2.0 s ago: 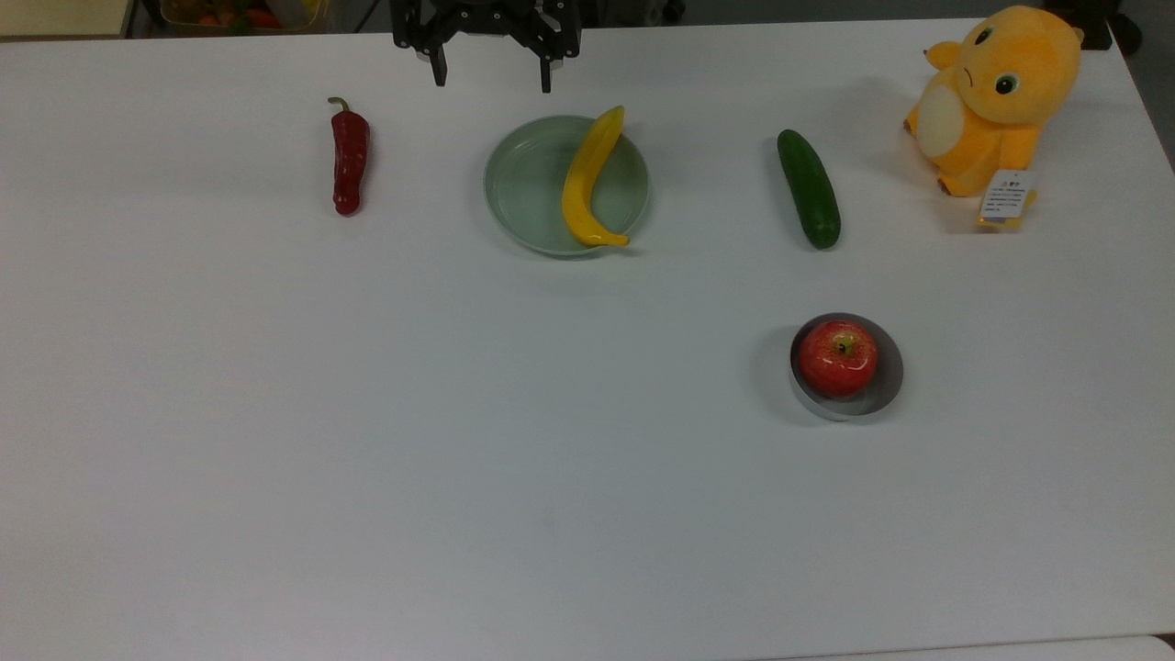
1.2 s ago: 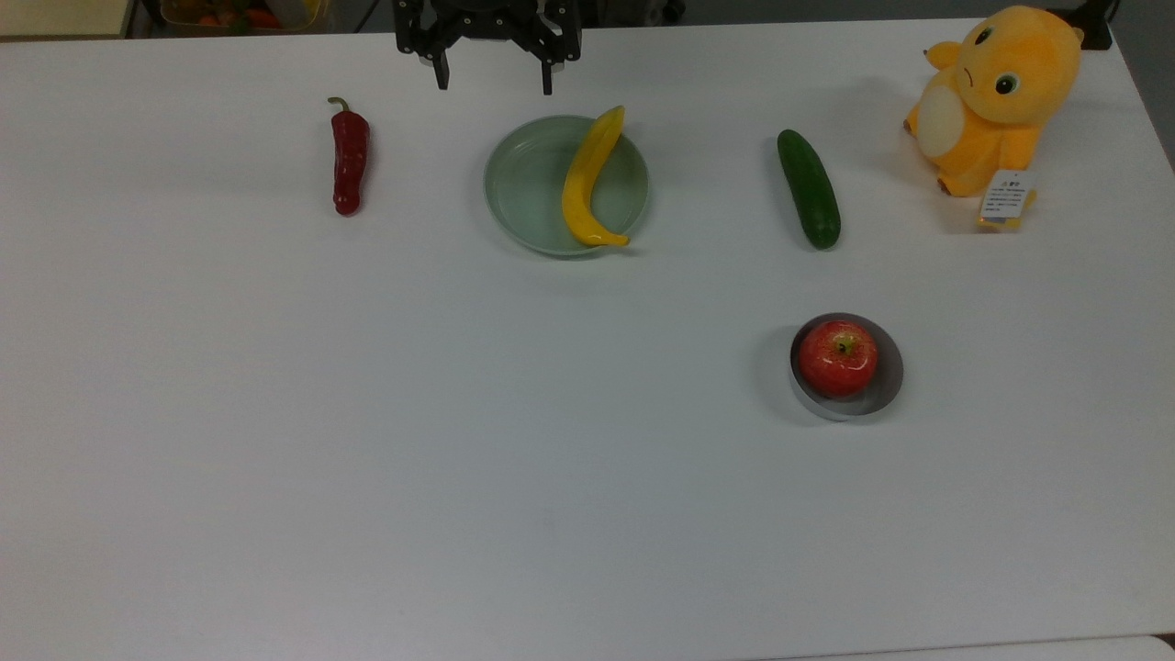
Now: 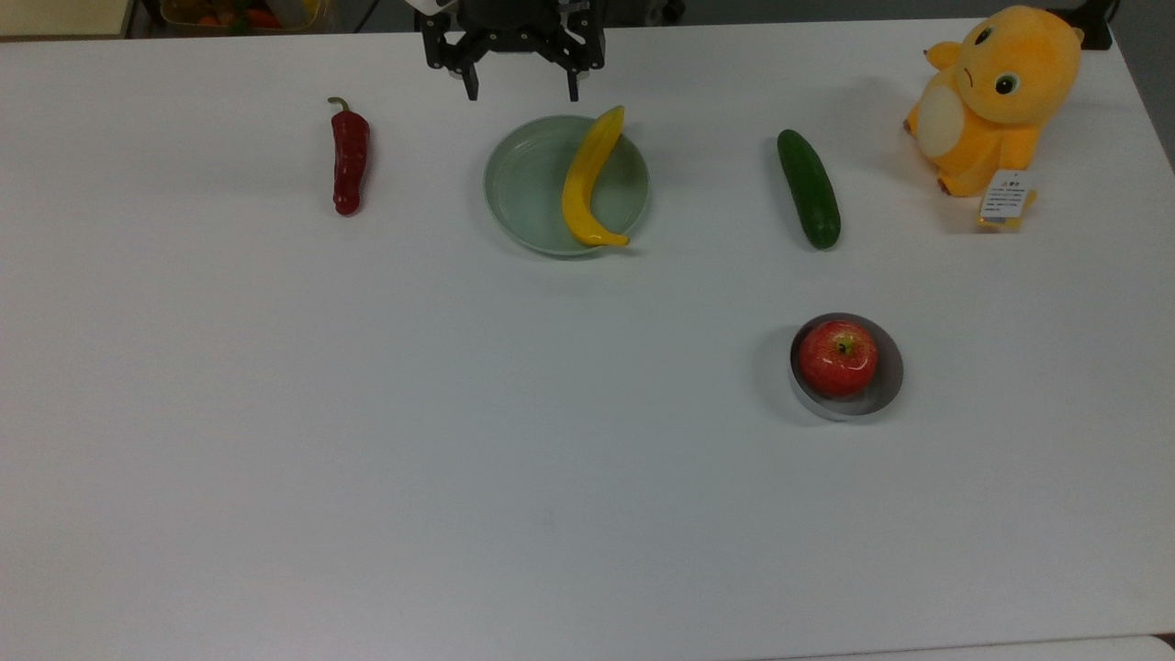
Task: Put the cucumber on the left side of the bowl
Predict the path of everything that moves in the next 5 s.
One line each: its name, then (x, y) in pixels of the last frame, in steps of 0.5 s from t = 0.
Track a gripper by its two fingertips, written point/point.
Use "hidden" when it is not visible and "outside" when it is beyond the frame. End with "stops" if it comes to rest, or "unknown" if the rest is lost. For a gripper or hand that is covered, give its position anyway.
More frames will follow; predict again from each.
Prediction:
green cucumber: (810, 187) (810, 187) (810, 187) (810, 187) (810, 187) (809, 188) (805, 193) (792, 203) (767, 210) (752, 216) (774, 231)
gripper: (479, 93)/(571, 94) (561, 105)/(651, 102) (675, 110)/(761, 104) (755, 136)/(837, 127) (772, 173)/(846, 169) (775, 186)/(842, 181) (788, 192)/(824, 189) (775, 203)/(811, 201) (747, 206)/(788, 206) (715, 202)/(757, 203) (731, 219)/(776, 218)

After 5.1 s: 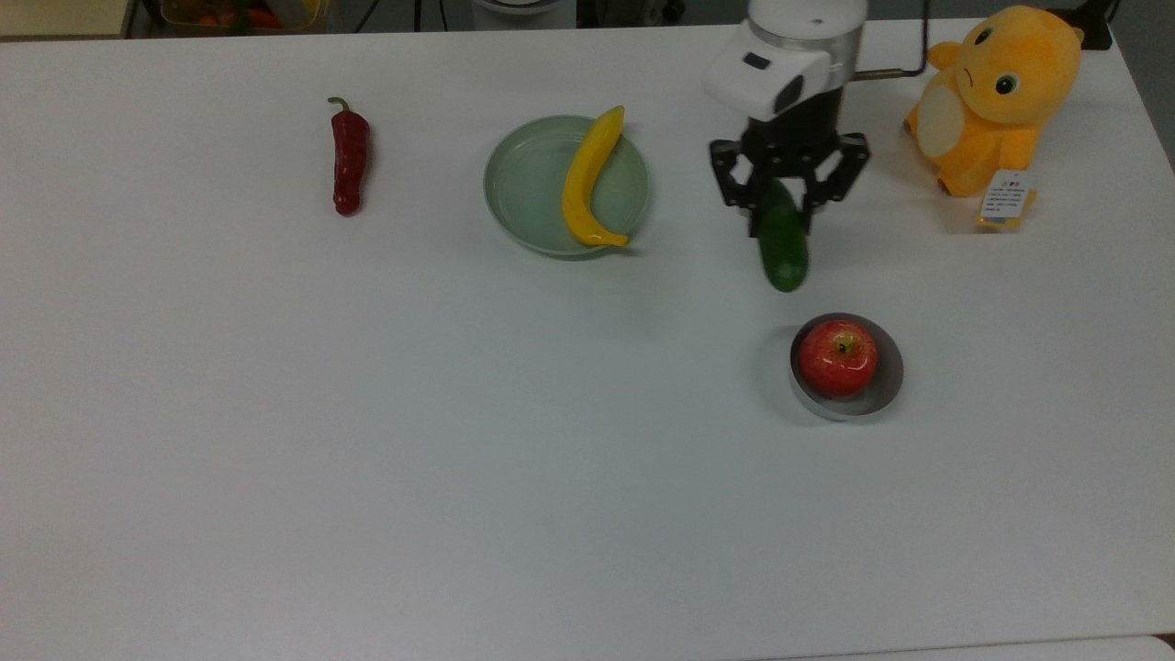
green cucumber: (780, 235) (911, 254) (956, 302) (939, 346) (930, 356) stops
gripper: (756, 230)/(801, 229) (886, 247)/(936, 245) (930, 301)/(978, 299) (914, 342)/(960, 341) (905, 351)/(952, 350) (887, 348)/(967, 346) (874, 355)/(962, 355) (849, 328)/(959, 328) (712, 213)/(816, 226) (556, 123)/(650, 134) (489, 75)/(581, 87)

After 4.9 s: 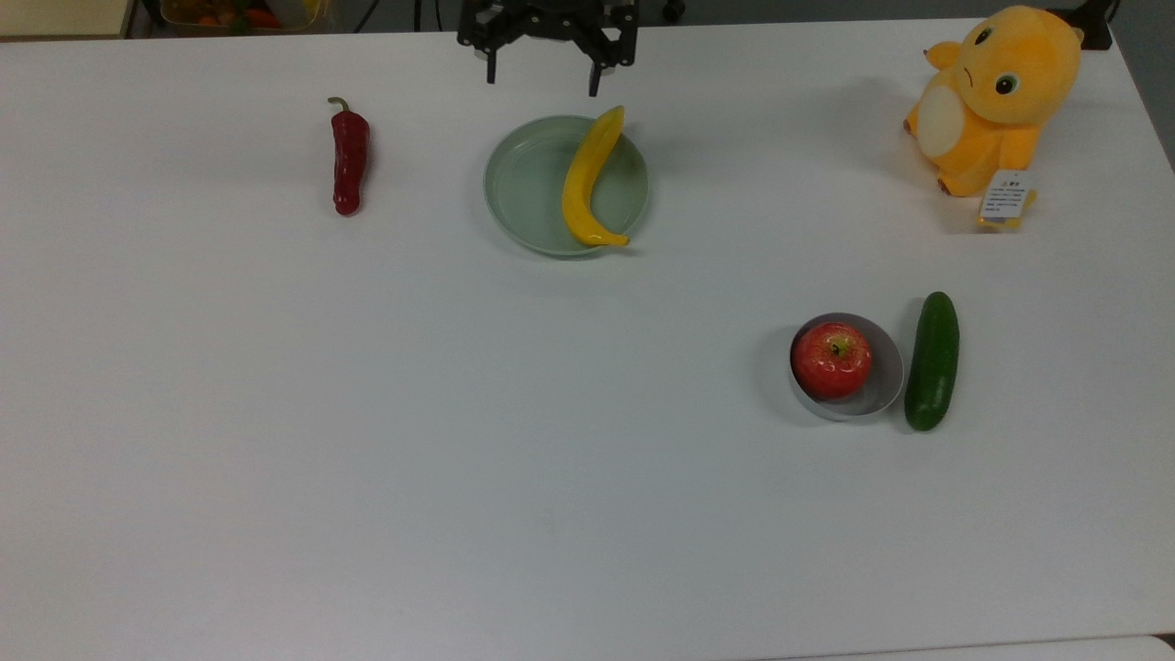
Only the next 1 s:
gripper: (496, 78)/(589, 90) (486, 81)/(578, 90) (491, 116)/(580, 125)

